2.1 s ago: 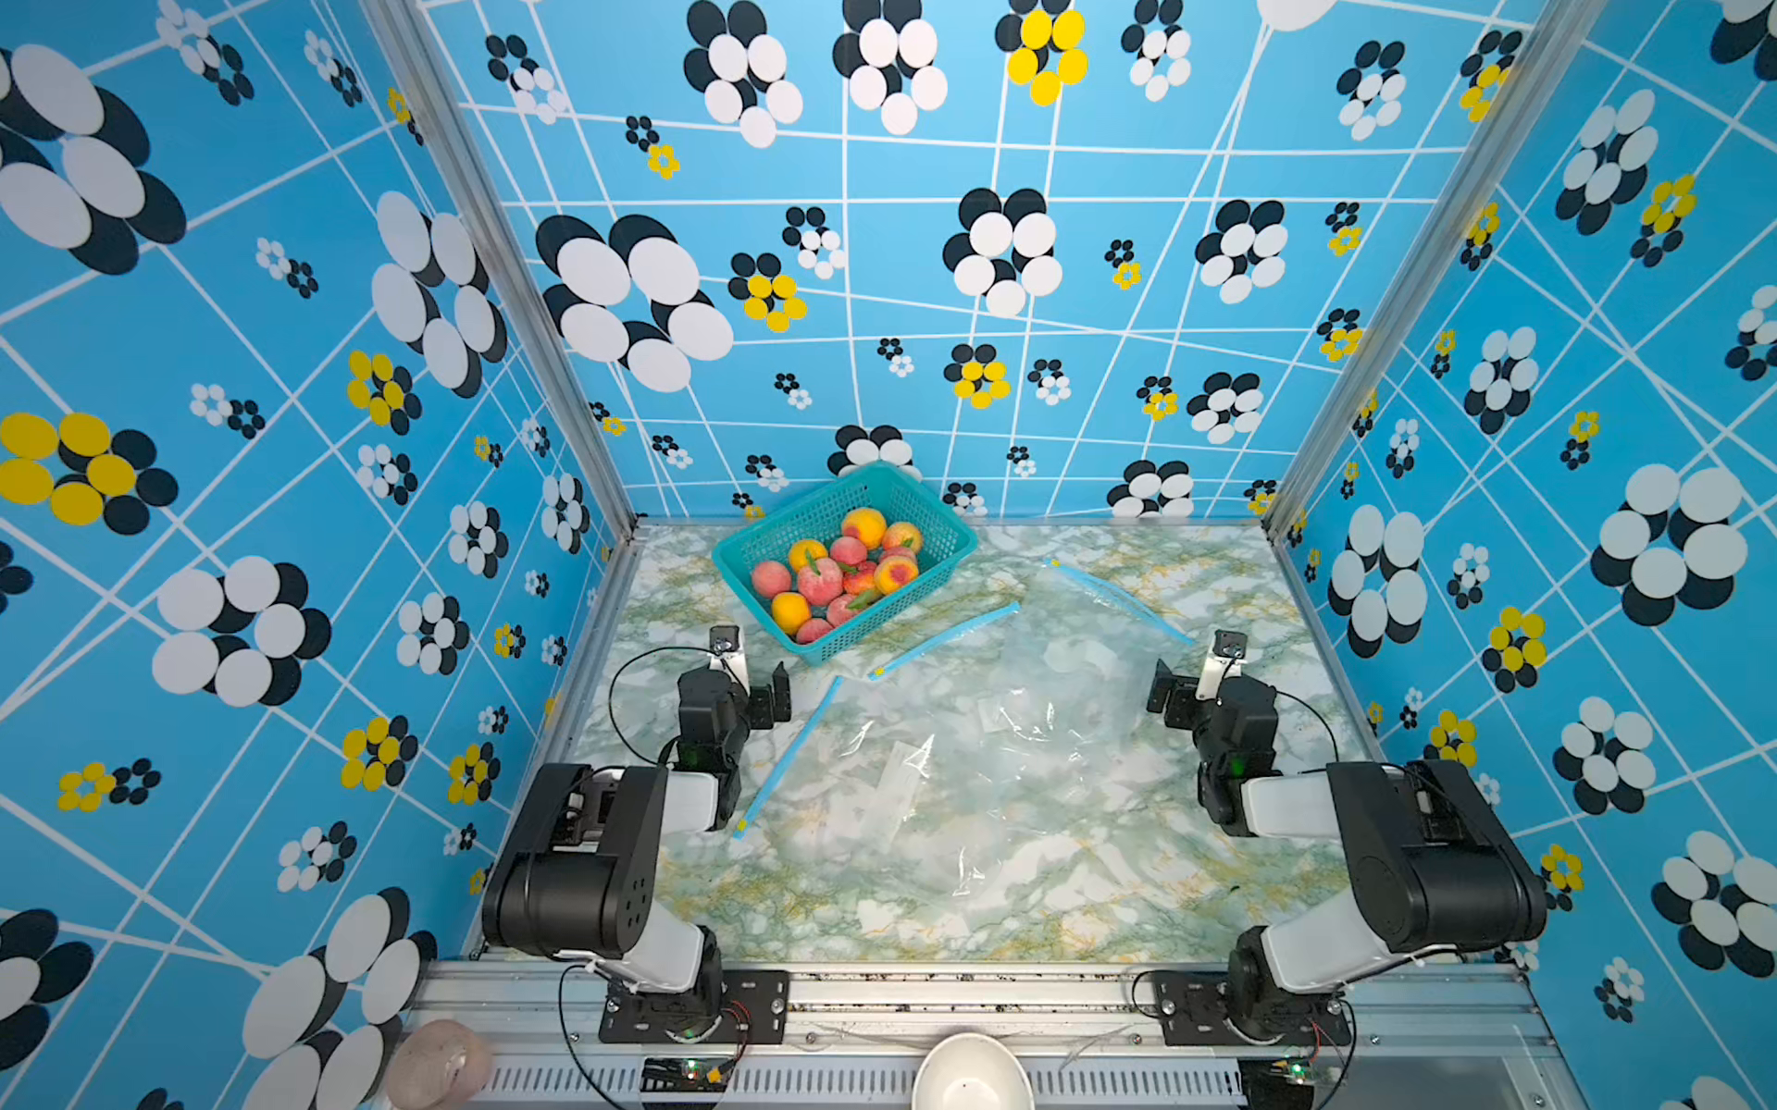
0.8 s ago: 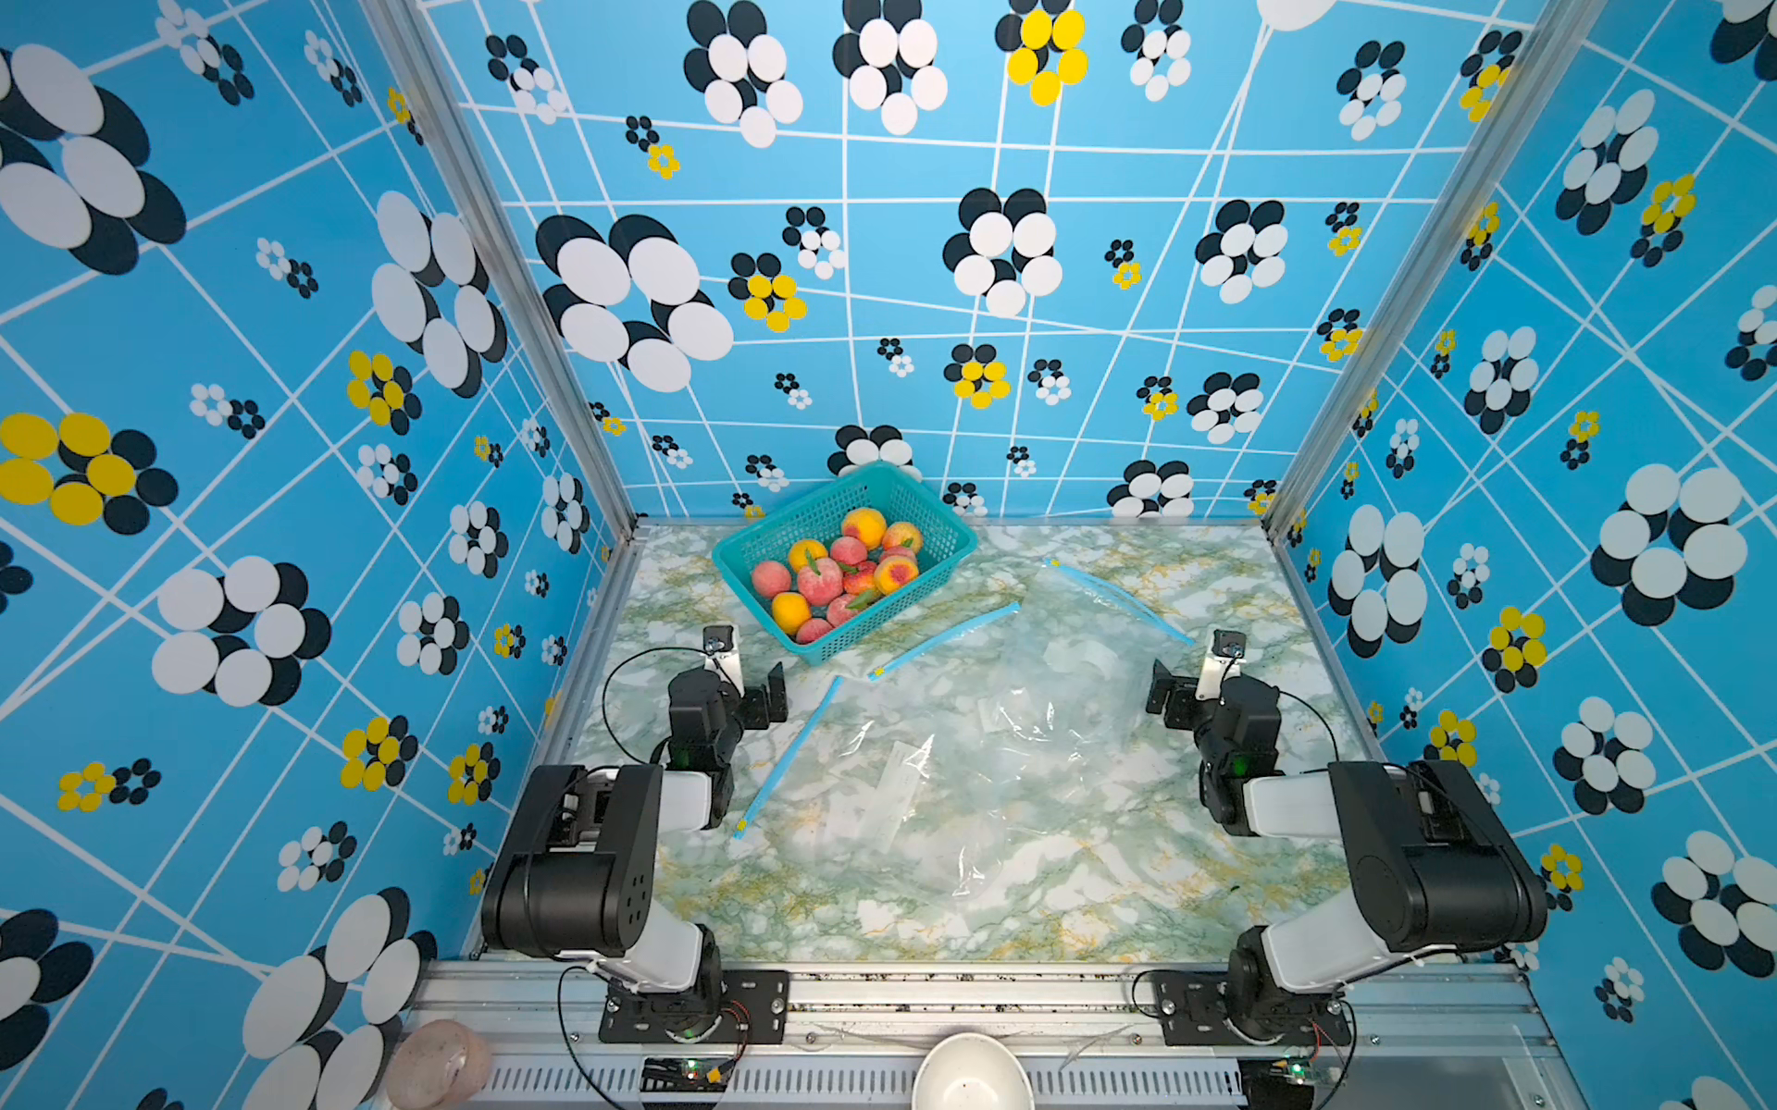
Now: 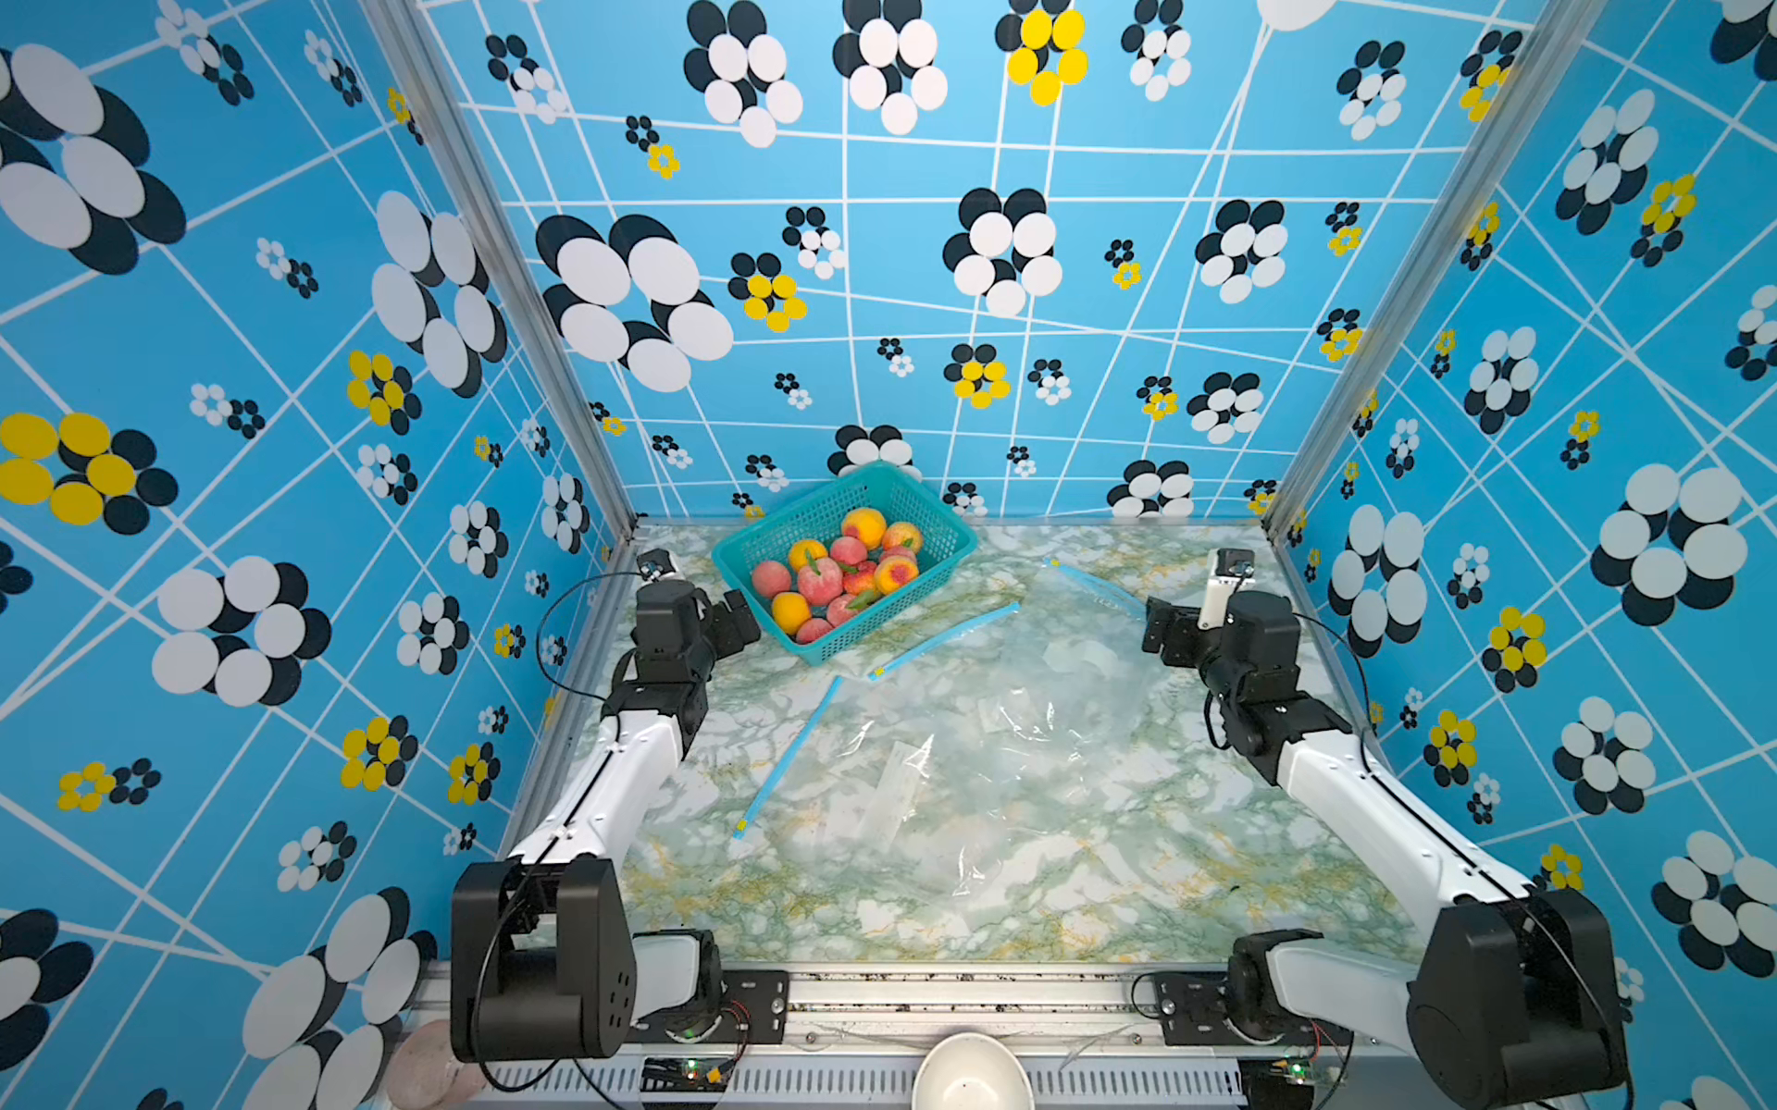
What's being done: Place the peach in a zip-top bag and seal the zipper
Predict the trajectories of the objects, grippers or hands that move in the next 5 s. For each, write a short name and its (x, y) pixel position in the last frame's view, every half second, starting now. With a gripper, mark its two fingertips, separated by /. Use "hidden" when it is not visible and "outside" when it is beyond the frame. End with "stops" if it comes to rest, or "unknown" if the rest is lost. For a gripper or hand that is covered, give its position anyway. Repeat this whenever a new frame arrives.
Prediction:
clear zip-top bag with blue zipper: (886, 783) (886, 783) (884, 783) (878, 785) (872, 783) (925, 753) (998, 714) (990, 719) (988, 719) (997, 705) (1001, 698)
left gripper: (752, 616)/(719, 602) (760, 663)/(729, 646) (783, 685)/(750, 678) (791, 691)/(760, 688) (791, 695)/(767, 692) (804, 704)/(788, 687) (825, 715)/(815, 679) (829, 721)/(815, 687) (803, 719)/(789, 683) stops
right gripper: (1147, 608)/(1169, 616) (993, 694)/(1010, 723) (979, 755)/(992, 784) (975, 773)/(986, 798) (973, 778)/(980, 793) (1028, 736)/(1032, 748) (1088, 664)/(1093, 684) (993, 635)/(1011, 679) (846, 734)/(876, 776) stops

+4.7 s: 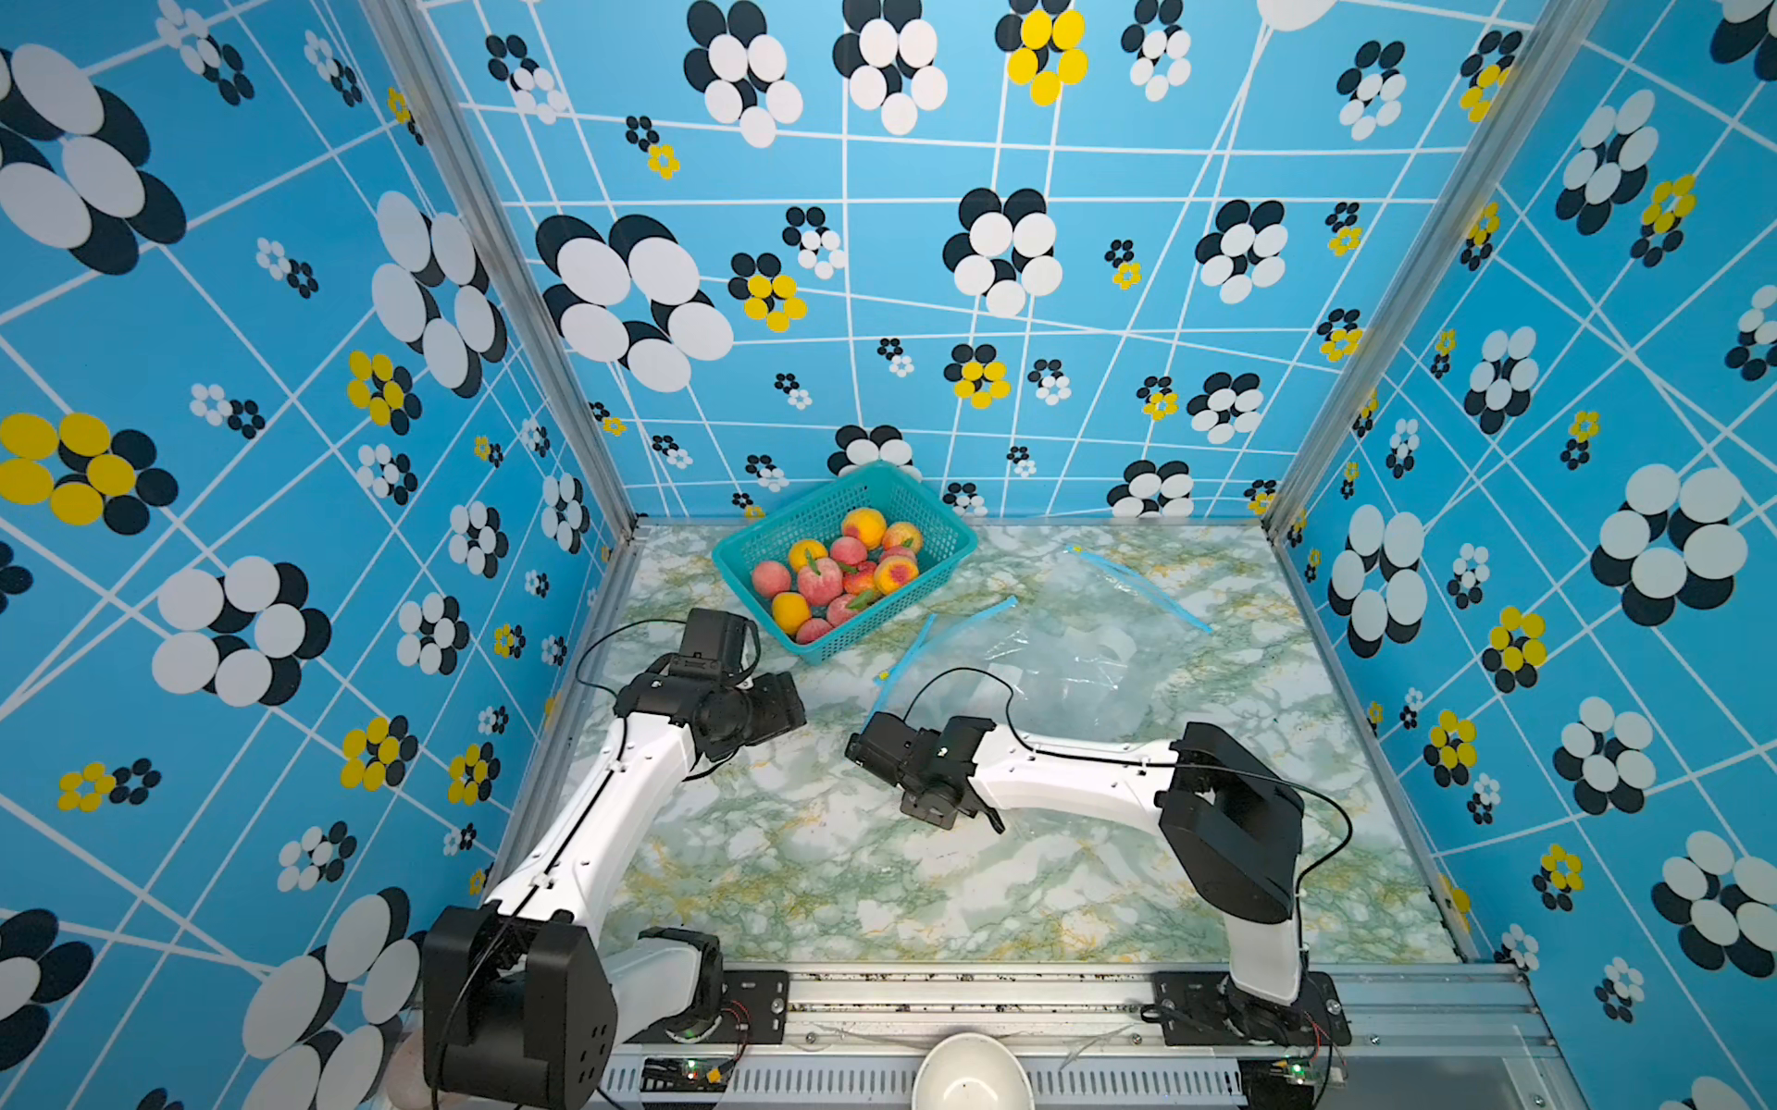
clear zip-top bag with blue zipper: (1002, 697) (1000, 699) (955, 760) (958, 766) (961, 773) (966, 775) (975, 763) (979, 760) (985, 754) (1005, 726) (1017, 707)
left gripper: (805, 716)/(791, 680) (811, 721)/(800, 683) (827, 719)/(814, 683) (842, 738)/(824, 704) (856, 757)/(834, 725) (871, 767)/(845, 738) (888, 753)/(860, 728) (894, 757)/(869, 729) (903, 753)/(883, 723) (931, 714)/(918, 694) (956, 685)/(948, 672)
right gripper: (850, 744)/(866, 766) (855, 741)/(875, 766) (911, 802)/(936, 835) (911, 794)/(936, 825) (911, 786)/(936, 815) (913, 773)/(937, 802) (931, 746)/(952, 775) (944, 730)/(963, 758) (947, 708)/(966, 736) (955, 653)/(971, 681) (963, 622)/(976, 650)

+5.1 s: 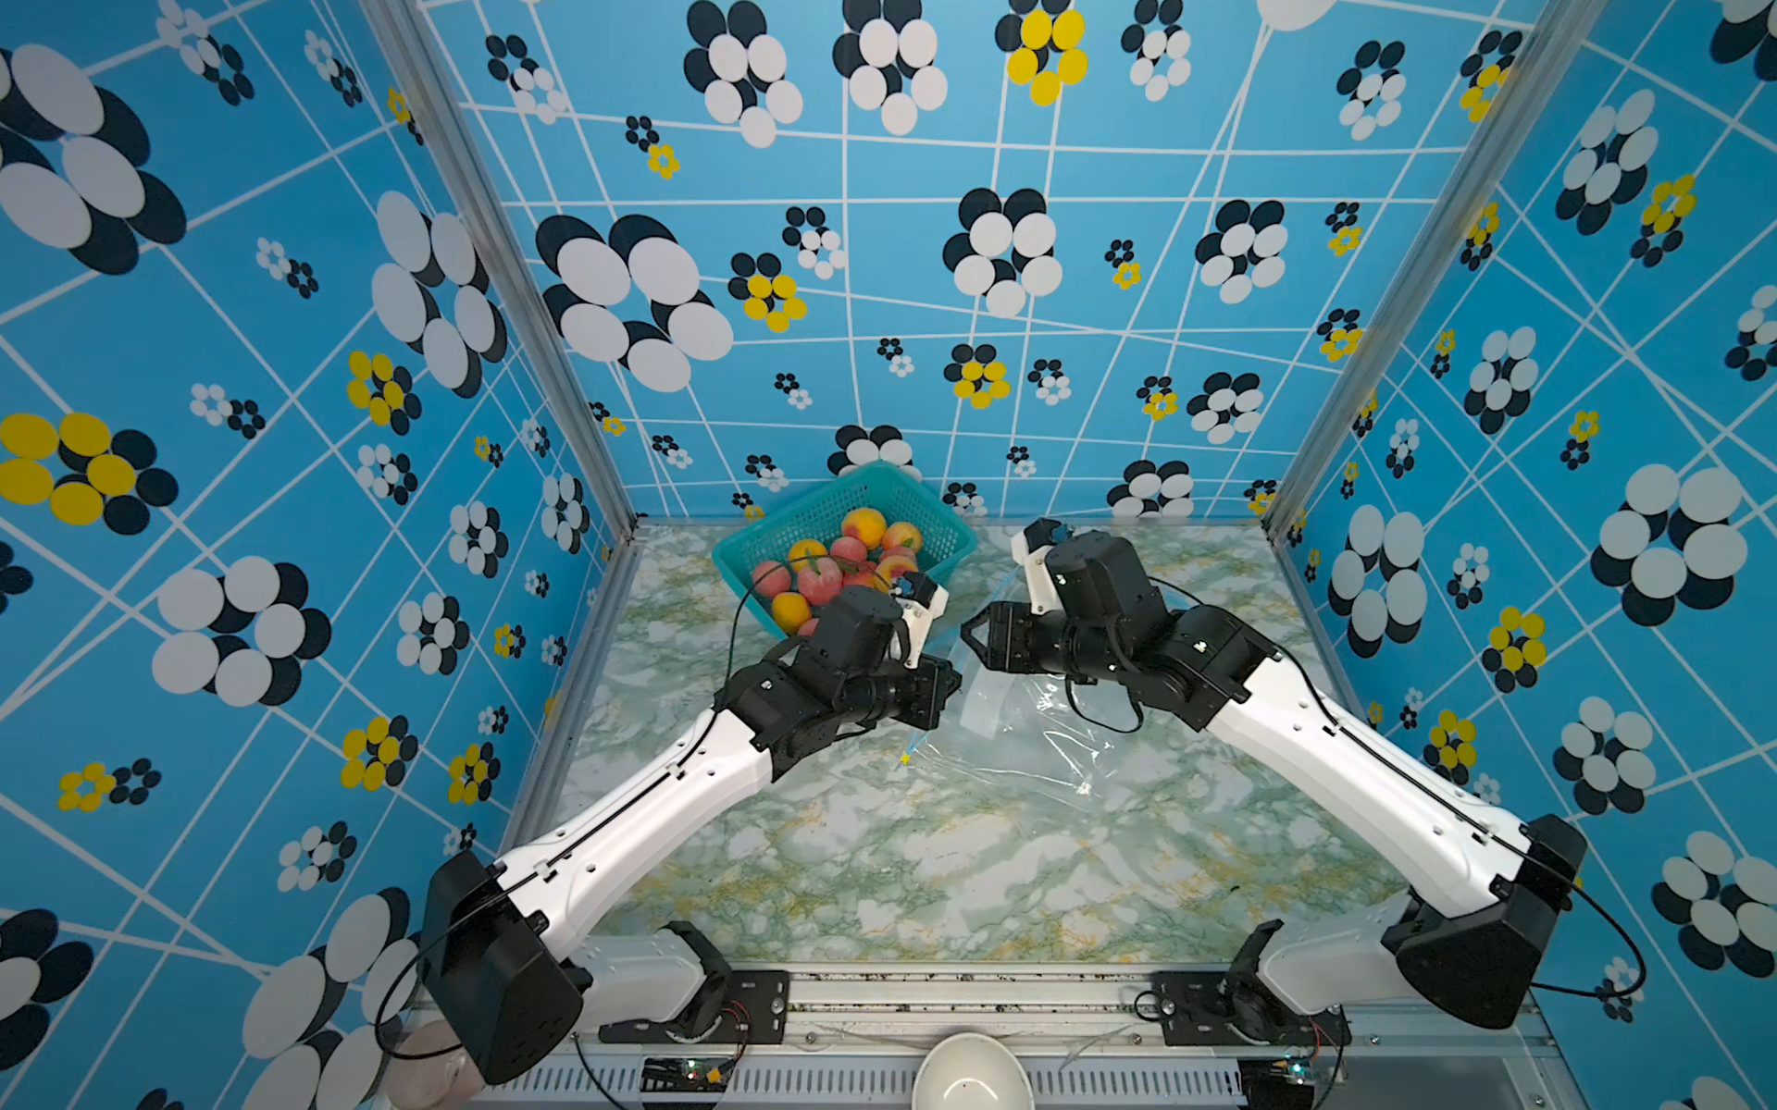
clear zip-top bag with blue zipper: (1016, 708) (1020, 704) (1025, 704) (1032, 710) (1051, 718) (1055, 725) (1037, 707) (995, 676) (959, 659) (964, 649) (982, 634)
left gripper: (958, 685)/(950, 672) (956, 689)/(950, 673) (955, 693)/(950, 676) (955, 697)/(952, 681) (939, 690)/(933, 675) (934, 694)/(927, 679) (931, 688)/(929, 673) (903, 658)/(903, 644) (864, 639)/(864, 625) (860, 633)/(860, 618) (871, 626)/(871, 609)
right gripper: (963, 627)/(977, 655) (958, 646)/(970, 669) (957, 661)/(967, 679) (961, 668)/(968, 685) (976, 676)/(980, 691) (977, 682)/(984, 695) (974, 674)/(984, 689) (925, 648)/(938, 667) (874, 646)/(888, 663) (889, 633)/(901, 650) (937, 607)/(946, 623)

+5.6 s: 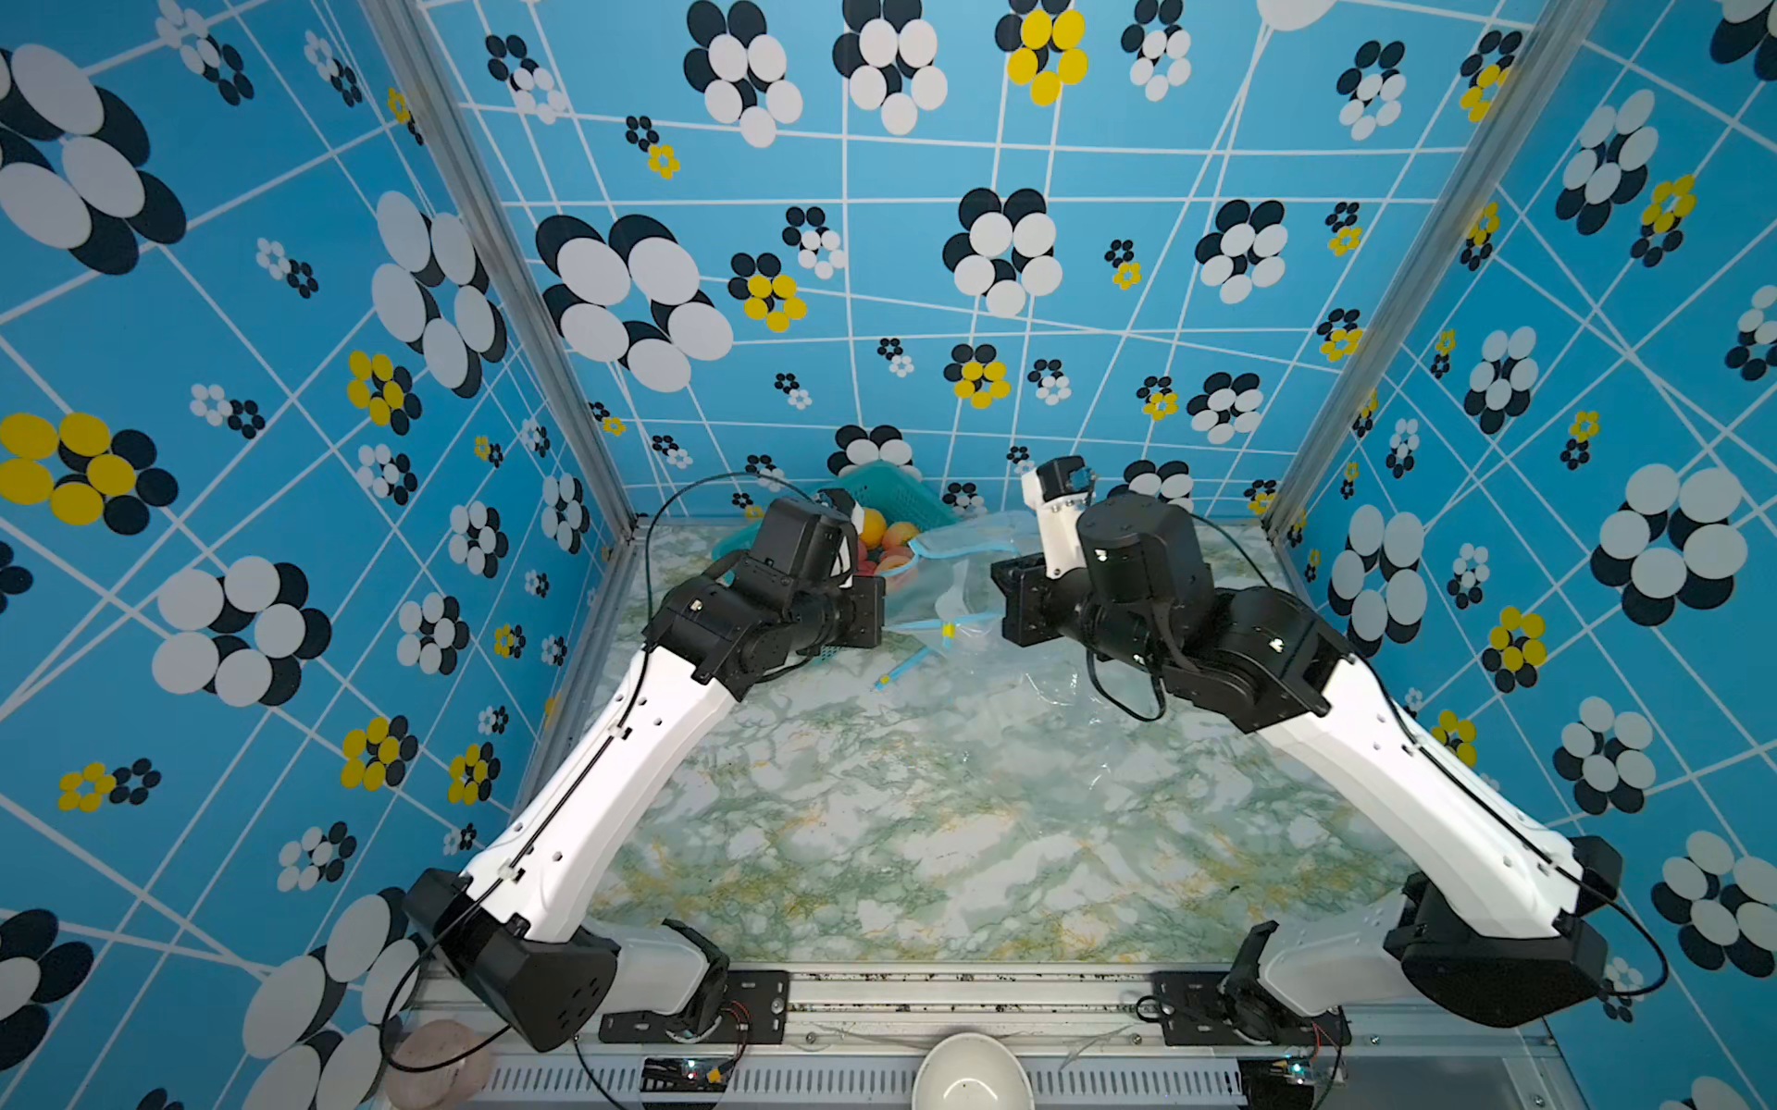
clear zip-top bag with blue zipper: (1005, 616) (1072, 660) (1080, 704) (1068, 700) (1064, 702) (1061, 704) (1058, 705) (1060, 699) (1058, 677) stops
orange-red peach: (894, 574) hidden (894, 574) (894, 574) (894, 574) (894, 574) (894, 574) (885, 554) (894, 586) (947, 633) (958, 641)
left gripper: (886, 616)/(886, 597) (980, 634)/(979, 607) (968, 666)/(965, 638) (928, 628)/(919, 601) (902, 602)/(877, 595) (912, 570)/(876, 578) (916, 566)/(877, 579) (903, 544)/(866, 560) (908, 563)/(880, 594) (963, 608)/(933, 641) (975, 608)/(938, 644)
right gripper: (994, 574)/(1000, 591) (1061, 648)/(1066, 664) (1022, 672)/(1027, 686) (998, 663)/(1004, 677) (992, 661)/(998, 675) (987, 663)/(992, 677) (981, 663)/(987, 677) (984, 654)/(989, 668) (989, 627)/(994, 641) (980, 622)/(983, 635) (980, 616)/(983, 630)

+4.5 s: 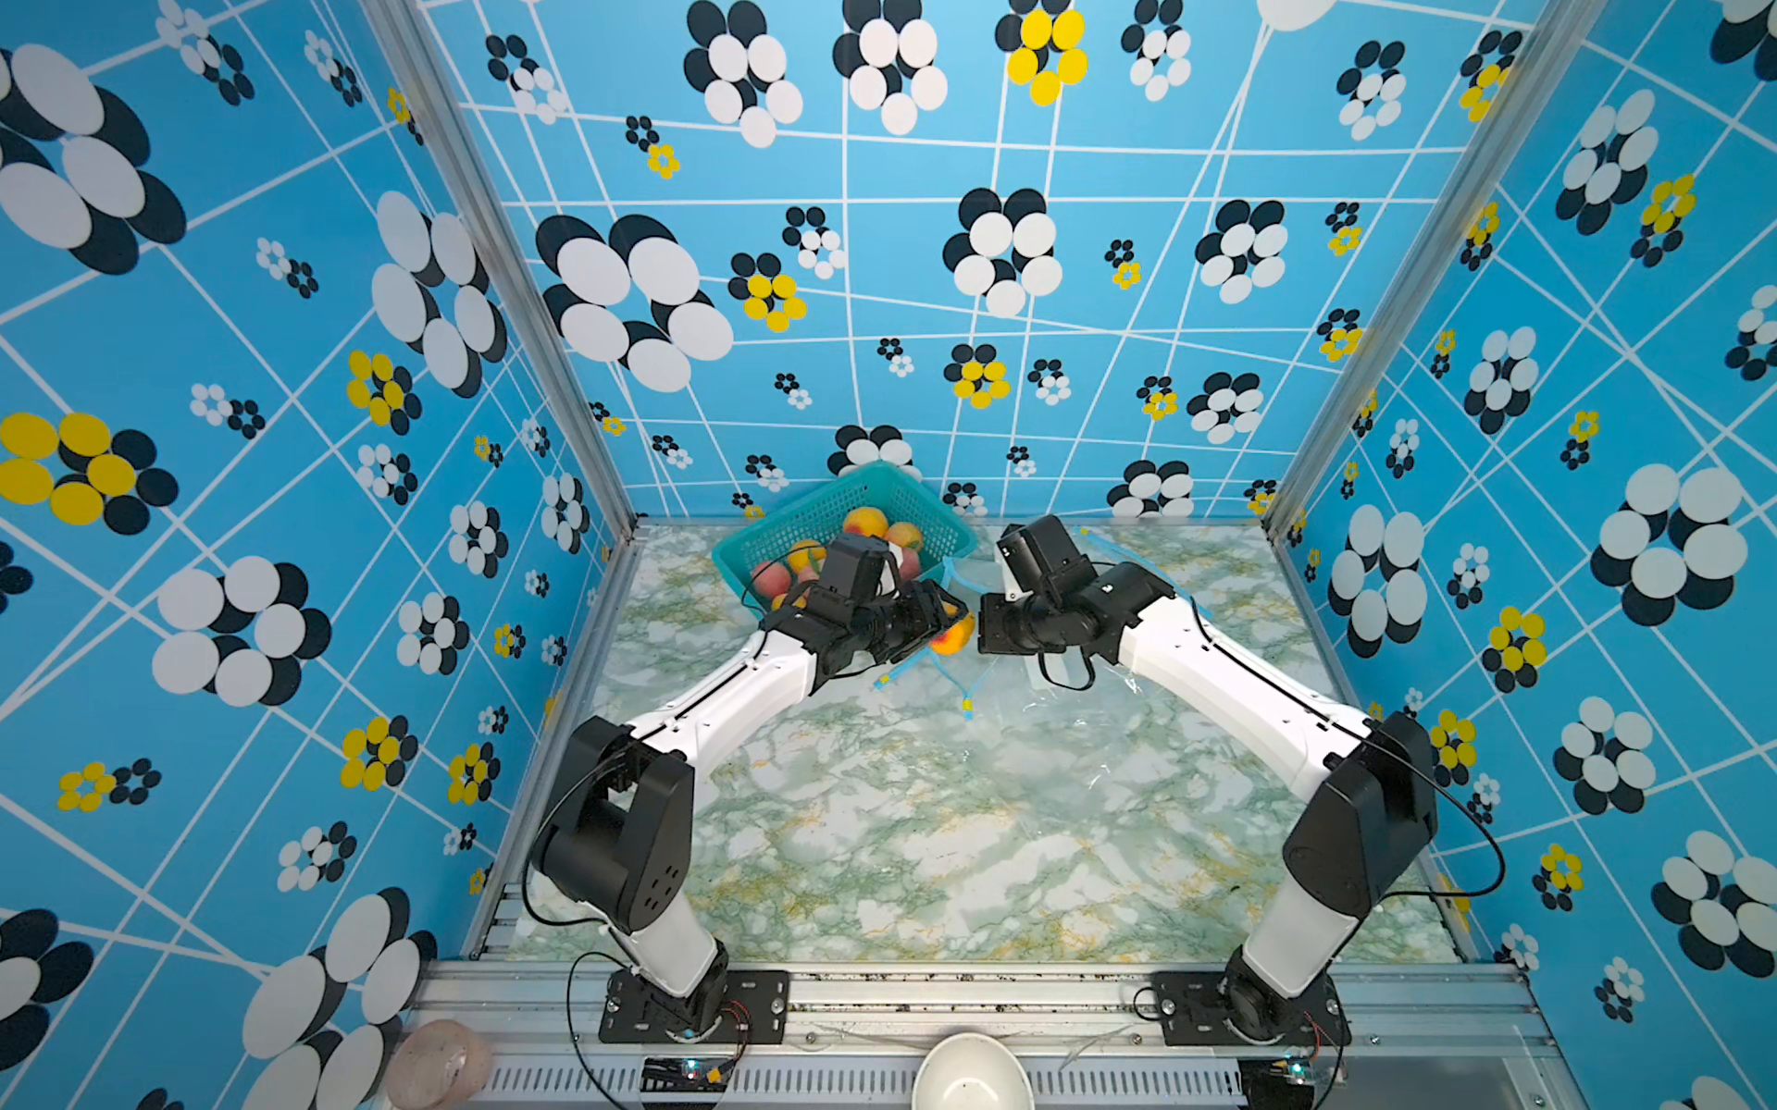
orange-red peach: (947, 633) (958, 641) (1044, 655) (1052, 657) (1060, 660) (1062, 660) (1054, 660) stops
pink peach: hidden (822, 586) hidden hidden (822, 586) (822, 586) (822, 586) (825, 569) (831, 533) (895, 569) (949, 620)
left gripper: (963, 608)/(933, 641) (975, 608)/(938, 644) (977, 580)/(961, 619) (921, 575)/(894, 601) (864, 571)/(826, 584) (843, 574)/(801, 582) (844, 577)/(802, 587) (843, 558)/(807, 576) (840, 516)/(815, 549) (903, 549)/(881, 585) (963, 599)/(935, 633)

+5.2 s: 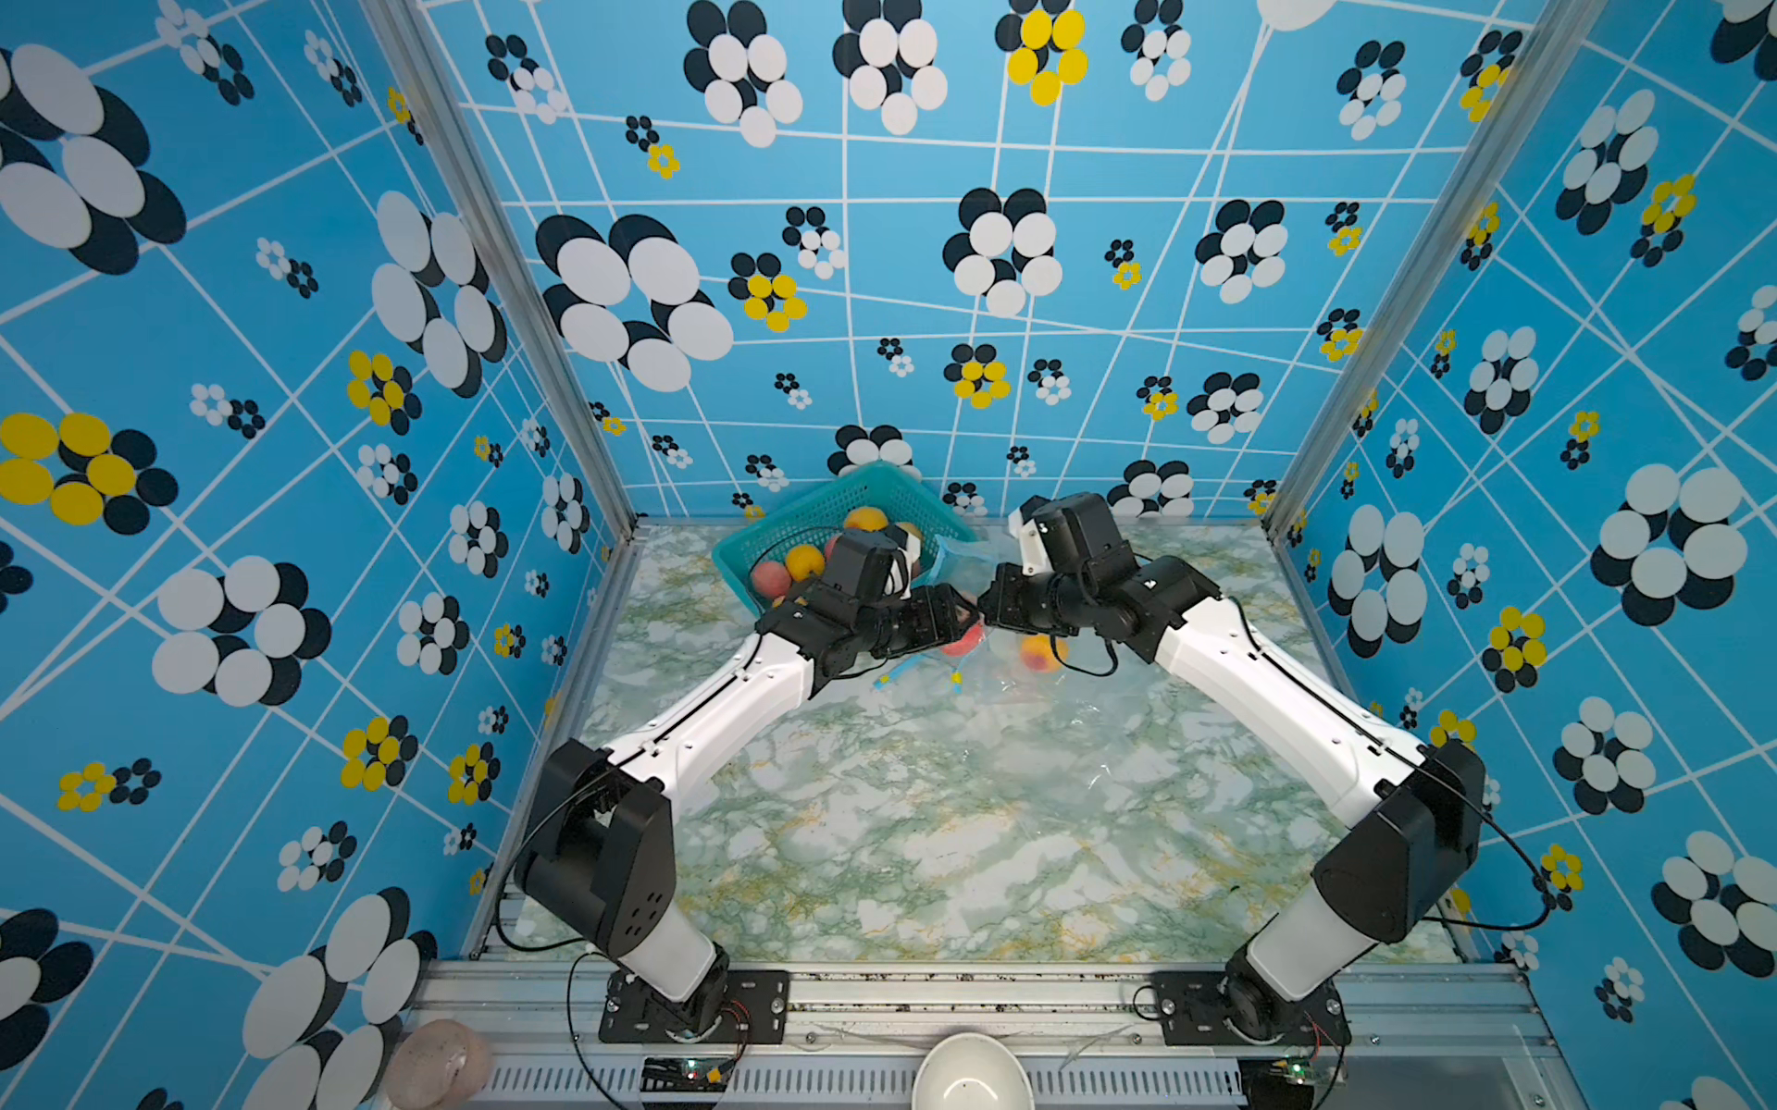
pink peach: (958, 633) (1016, 635) (1022, 641) (1022, 641) (1019, 642) (1016, 644) (1016, 647) (1019, 645) (1030, 633) stops
yellow peach: hidden hidden hidden (788, 610) (790, 612) (791, 614) (793, 608) (809, 572) (870, 558) (933, 591) (961, 610)
left gripper: (975, 610)/(944, 644) (969, 594)/(958, 635) (961, 563)/(947, 605) (850, 583)/(811, 588) (830, 598)/(790, 601) (816, 608)/(774, 608) (815, 602)/(774, 603) (829, 558)/(789, 569) (884, 533)/(851, 569) (950, 566)/(915, 599) (980, 586)/(944, 616)

